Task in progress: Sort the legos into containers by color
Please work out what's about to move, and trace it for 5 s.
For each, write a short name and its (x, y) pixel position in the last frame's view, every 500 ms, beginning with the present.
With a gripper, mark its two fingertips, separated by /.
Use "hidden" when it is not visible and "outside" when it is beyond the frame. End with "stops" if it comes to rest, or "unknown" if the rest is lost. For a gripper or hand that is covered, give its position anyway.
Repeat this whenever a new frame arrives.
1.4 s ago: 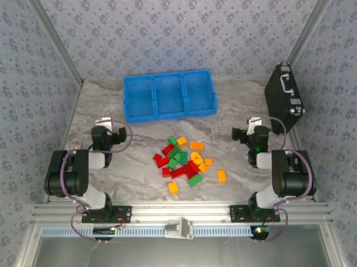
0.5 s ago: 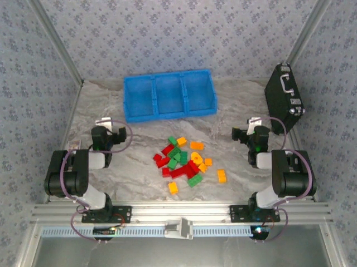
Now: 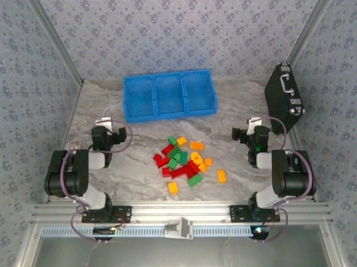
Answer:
long orange brick: (196, 146) (196, 146) (196, 146) (196, 146) (196, 146) (196, 146) (199, 144) (203, 142) hidden hidden hidden
robot's left gripper: (102, 130)/(121, 128) (94, 114)/(114, 111) (95, 88)/(120, 92) (106, 134)/(128, 143) (107, 143)/(128, 153) stops
robot's right gripper: (237, 128)/(255, 128) (242, 107)/(262, 107) (195, 117)/(212, 109) (196, 148)/(208, 140) (192, 147)/(201, 138) (190, 148)/(198, 139) (193, 146)/(199, 140) (198, 132)/(204, 128) (193, 79)/(200, 76) (196, 95)/(204, 92) (183, 118)/(192, 113)

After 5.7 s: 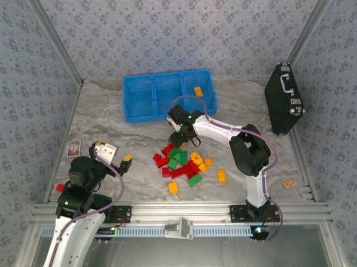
small orange brick: (182, 142) (182, 142) (182, 142) hidden hidden hidden hidden hidden hidden hidden (196, 104)
robot's right gripper: (177, 142)/(188, 135) (175, 142)/(185, 135) (177, 144)/(187, 136) (178, 144)/(187, 138) (180, 142)/(189, 136) (180, 140)/(187, 135) (193, 112)/(201, 109) (194, 90)/(202, 88) (194, 100)/(204, 97) (188, 106)/(201, 98) (199, 154)/(211, 146)

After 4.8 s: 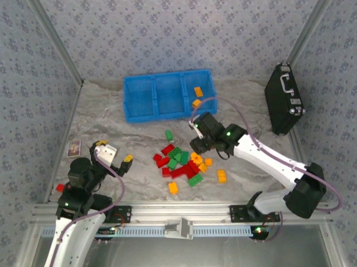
orange ring piece: (196, 159) (196, 159) (197, 159) (198, 159) (199, 152) hidden hidden (200, 100) hidden (206, 106) (206, 106)
robot's left gripper: (109, 143)/(130, 154) (110, 143)/(131, 155) (123, 150)/(139, 165) (122, 132)/(139, 148) (119, 109)/(138, 125) (120, 122)/(139, 134) (112, 114)/(133, 130) (119, 118)/(138, 134) (125, 117)/(143, 135) (126, 118)/(144, 137) (126, 121)/(144, 140)
robot's right gripper: (196, 144)/(207, 136) (194, 157)/(205, 151) (191, 159)/(201, 153) (192, 158)/(200, 154) (193, 154)/(200, 150) (191, 116)/(199, 112) (192, 86)/(199, 84) (195, 94)/(202, 91) (196, 108)/(207, 104) (210, 158)/(223, 156) (206, 162)/(217, 162)

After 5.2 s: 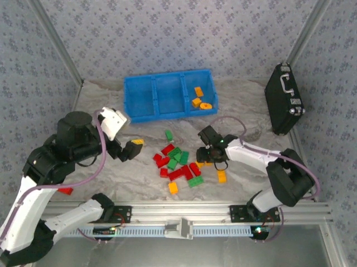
small orange brick: (209, 162) hidden hidden hidden hidden hidden hidden hidden hidden (199, 100) (199, 100)
robot's left gripper: (124, 121)/(142, 140) (124, 122)/(142, 140) (132, 122)/(149, 141) (132, 122)/(149, 142) (132, 122)/(149, 141) (133, 122)/(149, 141) (133, 123)/(150, 142) (134, 125)/(150, 143) (134, 126)/(150, 144) (136, 128)/(152, 147) (139, 129)/(154, 148)
robot's right gripper: (201, 158)/(211, 158) (201, 158)/(213, 157) (204, 161)/(216, 158) (203, 166)/(214, 162) (206, 164)/(212, 161) (202, 131)/(207, 130) (193, 99)/(198, 98) (195, 102)/(202, 101) (195, 107)/(207, 103) (199, 153)/(209, 148) (190, 157)/(200, 152)

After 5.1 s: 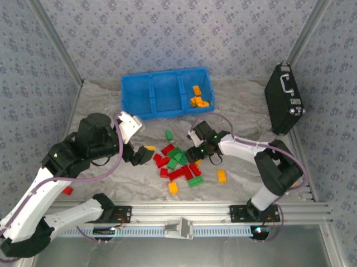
small orange brick: (197, 160) hidden hidden hidden hidden hidden (192, 106) stops
robot's left gripper: (139, 129)/(154, 148) (140, 128)/(155, 147) (140, 128)/(155, 147) (140, 127)/(155, 147) (139, 127)/(155, 146) (138, 128)/(154, 146) (138, 128)/(154, 147) (141, 131)/(155, 151) (137, 134)/(151, 155) stops
robot's right gripper: (189, 158)/(199, 153) (190, 162)/(200, 157) (193, 161)/(200, 158) (198, 140)/(204, 138) (190, 99)/(196, 98) (193, 96)/(199, 95) (194, 100)/(204, 99) (214, 144)/(227, 143) (220, 175)/(234, 176) (215, 176)/(228, 176) (214, 175)/(223, 174)

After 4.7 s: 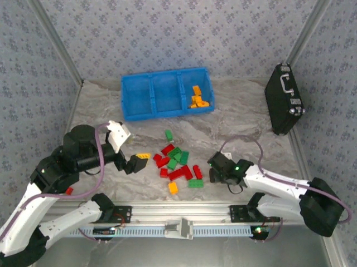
robot's left gripper: (136, 134)/(151, 154) (136, 133)/(151, 154) (137, 132)/(151, 152) (140, 131)/(155, 150) (141, 129)/(156, 148) (140, 130)/(155, 150) (136, 132)/(151, 154) (138, 132)/(152, 153) (139, 132)/(153, 153) (138, 131)/(153, 152) (131, 135)/(149, 150)
robot's right gripper: (214, 175)/(227, 175) (214, 171)/(219, 171) (208, 126)/(212, 126) (194, 84)/(199, 84) (192, 98)/(202, 96) (171, 118)/(181, 113) (161, 124)/(170, 120) (162, 131)/(172, 126) (165, 134)/(171, 131) (168, 134)/(172, 133) (173, 105)/(176, 104)

